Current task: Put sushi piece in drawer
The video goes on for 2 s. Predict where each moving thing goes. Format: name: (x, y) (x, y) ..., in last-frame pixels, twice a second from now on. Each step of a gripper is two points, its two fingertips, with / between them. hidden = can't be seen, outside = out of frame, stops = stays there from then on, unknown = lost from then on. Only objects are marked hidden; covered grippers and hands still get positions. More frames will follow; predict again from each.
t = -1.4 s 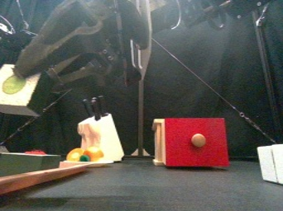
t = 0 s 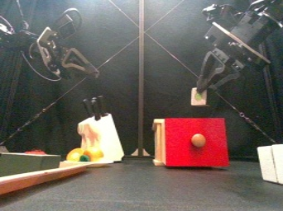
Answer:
sushi roll piece with green center: (200, 97) (200, 104) (199, 108) hidden hidden
right gripper: (199, 91)/(204, 93) (199, 99)/(203, 100) (198, 104)/(203, 105) (198, 108)/(209, 108) (199, 109)/(210, 110)

